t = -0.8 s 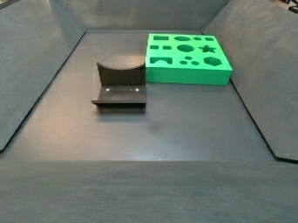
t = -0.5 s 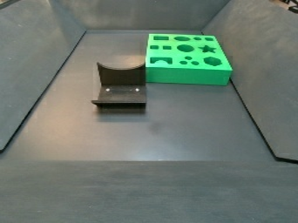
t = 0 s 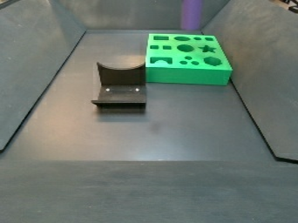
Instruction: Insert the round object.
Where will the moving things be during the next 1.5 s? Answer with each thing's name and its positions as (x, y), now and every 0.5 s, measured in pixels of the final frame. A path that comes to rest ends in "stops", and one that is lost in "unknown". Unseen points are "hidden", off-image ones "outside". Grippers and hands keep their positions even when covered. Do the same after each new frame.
purple cylinder: (192, 9) (187, 24) (186, 31) (188, 32)

